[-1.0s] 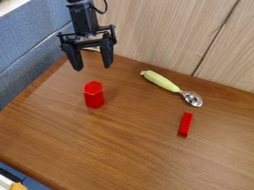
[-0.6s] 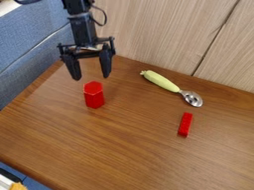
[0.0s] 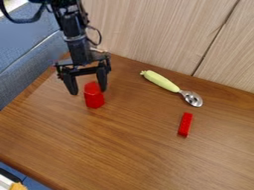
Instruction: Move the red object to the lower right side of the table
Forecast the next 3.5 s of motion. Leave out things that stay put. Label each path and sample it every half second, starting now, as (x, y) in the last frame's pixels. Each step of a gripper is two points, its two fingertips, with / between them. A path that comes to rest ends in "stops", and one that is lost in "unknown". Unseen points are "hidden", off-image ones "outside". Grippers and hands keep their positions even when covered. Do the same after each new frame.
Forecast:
red hexagonal block: (94, 95) (94, 94) (97, 92) (98, 81) (104, 113) (110, 150) (111, 156) (111, 156)
robot gripper: (75, 94)/(103, 91) (81, 101)/(108, 98) (85, 99)/(110, 96) (86, 89)/(112, 86) (90, 118)/(115, 123) (95, 153)/(118, 166) (95, 160)/(117, 175) (92, 157)/(120, 173)

